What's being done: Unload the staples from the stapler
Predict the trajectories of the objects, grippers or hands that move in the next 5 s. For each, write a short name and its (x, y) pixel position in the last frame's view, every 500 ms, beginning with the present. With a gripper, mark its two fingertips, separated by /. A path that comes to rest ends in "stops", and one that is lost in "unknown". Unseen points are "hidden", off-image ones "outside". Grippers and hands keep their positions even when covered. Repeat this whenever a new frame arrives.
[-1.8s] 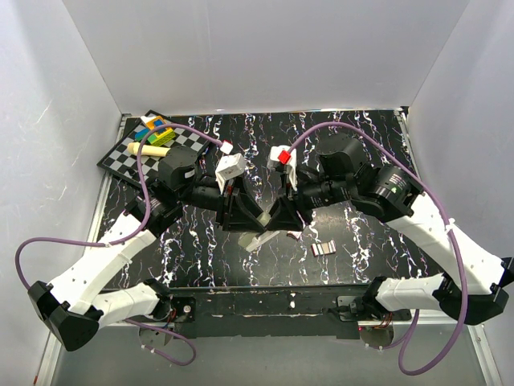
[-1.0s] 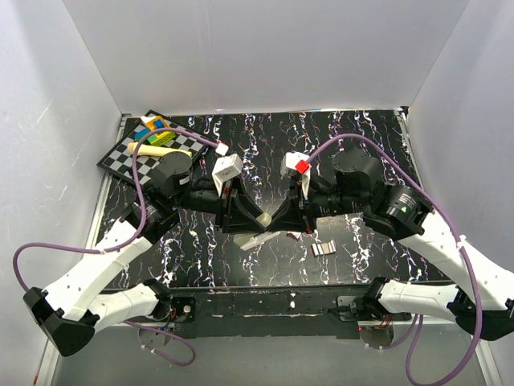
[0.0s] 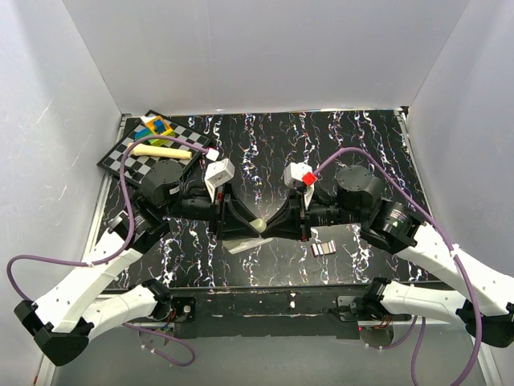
beige stapler: (247, 237) (244, 239) (244, 227) (245, 219) (245, 208) (246, 196) (249, 190) (252, 193) (251, 196) stops
robot's left gripper: (259, 224)/(259, 230) (255, 226)/(256, 232) (256, 209)/(257, 215) (255, 195)/(257, 202) (252, 184)/(255, 190) (249, 171)/(253, 174) (251, 166)/(256, 168) (255, 170)/(261, 171) stops
robot's right gripper: (261, 233)/(261, 232) (258, 238)/(258, 237) (263, 267)/(263, 267) (274, 264)/(274, 264) (277, 238)/(277, 238) (266, 196)/(266, 196) (256, 190)/(256, 190) (257, 204)/(257, 204) (251, 209)/(251, 209) stops

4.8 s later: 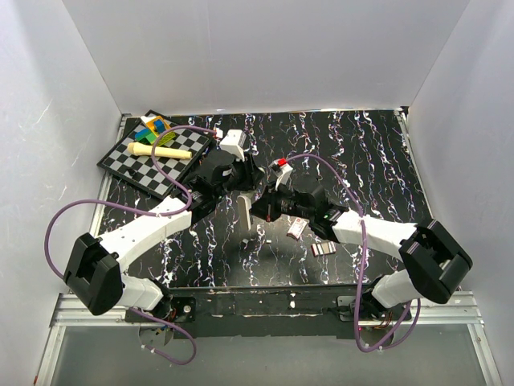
beige stapler: (249, 197) (248, 191) (246, 186) (248, 195) (250, 209) (252, 214) (255, 214) (259, 213) (258, 186) (253, 174) (246, 175)
robot's left gripper: (256, 172)/(262, 172) (252, 167)/(258, 168) (246, 166)/(252, 168) (253, 177)/(257, 180) (260, 196)/(262, 201) (261, 201)/(261, 207) (264, 207)/(264, 213) (265, 198)/(267, 204) (259, 166)/(264, 169) (255, 159)/(262, 160) (246, 164)/(252, 164)
robot's right gripper: (247, 209)/(247, 209) (257, 210)/(257, 210) (274, 212)/(274, 212) (278, 222)/(278, 222) (273, 219)/(273, 219) (265, 216)/(265, 216) (264, 218)/(264, 218) (280, 210)/(280, 210) (300, 200)/(300, 200) (297, 213)/(297, 212) (290, 216)/(291, 215)

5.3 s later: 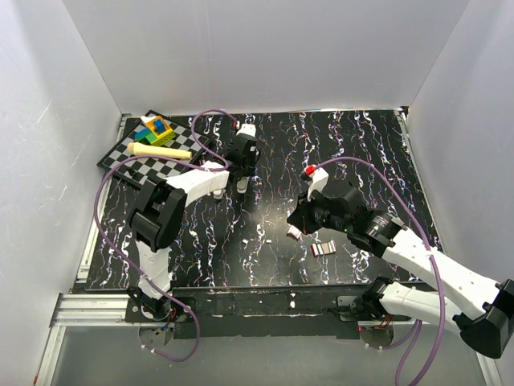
robot's left gripper: (242, 166)/(248, 166) (239, 168)/(248, 169) (235, 166)/(251, 168) (237, 153)/(254, 154) (221, 164)/(239, 168) (196, 179)/(216, 183) (188, 181)/(212, 185) stops
robot's right gripper: (288, 219)/(288, 218) (286, 221)/(287, 220) (286, 223)/(289, 221) (293, 225)/(301, 221) (283, 233)/(295, 227) (255, 237)/(266, 226) (242, 244)/(251, 230) (240, 247)/(249, 233) (241, 247)/(249, 234) (241, 244)/(248, 234) (242, 245)/(246, 238)

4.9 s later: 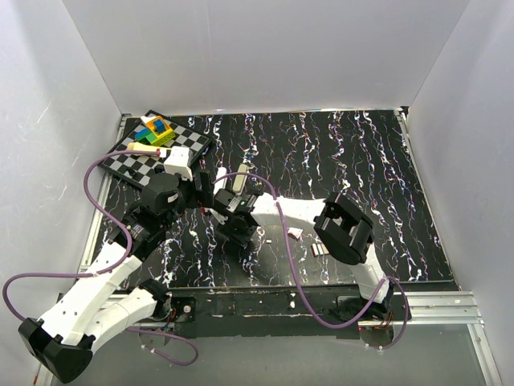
robot's left gripper: (187, 181)/(213, 184) (187, 181)/(213, 184) (185, 181)/(211, 184) (196, 187)/(219, 193) (220, 204)/(237, 216) (224, 206)/(241, 217) (221, 207)/(239, 218) stops
robot's right gripper: (242, 245)/(247, 237) (243, 244)/(245, 241) (252, 243)/(253, 241) (269, 236)/(271, 233) (283, 239)/(285, 236) (314, 241)/(317, 239) (324, 242)/(327, 241) (322, 241)/(325, 241) (323, 242)/(326, 241) stops

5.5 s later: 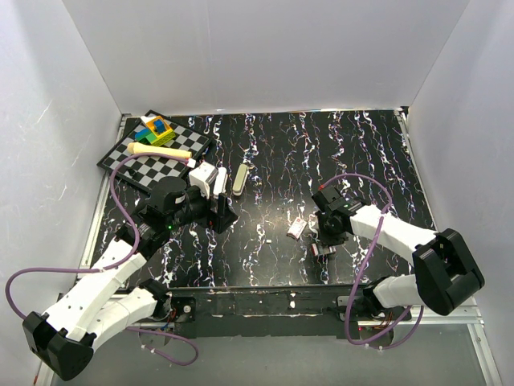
robot's left gripper: (219, 206)/(237, 216) (219, 206)/(237, 216) (215, 203)/(234, 213) (203, 199)/(225, 207) (199, 198)/(222, 205) stops
robot's right gripper: (323, 244)/(329, 244) (320, 235)/(328, 235) (300, 231)/(311, 228) (275, 241)/(285, 229) (270, 248)/(276, 229) (270, 252)/(273, 233) (265, 249)/(268, 232) (266, 249)/(269, 233) (267, 246)/(270, 233) (267, 245)/(270, 235) (267, 242)/(268, 239)

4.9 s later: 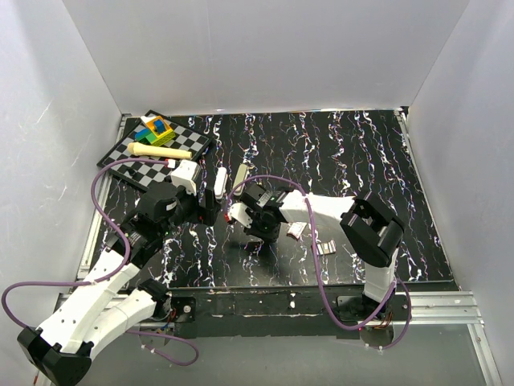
robot's right gripper: (267, 242)/(268, 239) (270, 243)/(271, 240) (285, 241)/(287, 238) (311, 238)/(315, 237) (321, 241)/(324, 240) (323, 244)/(327, 244) (325, 244)/(328, 244) (323, 245)/(333, 245) (329, 240)/(341, 240) (326, 223)/(337, 224) (308, 205)/(317, 205)

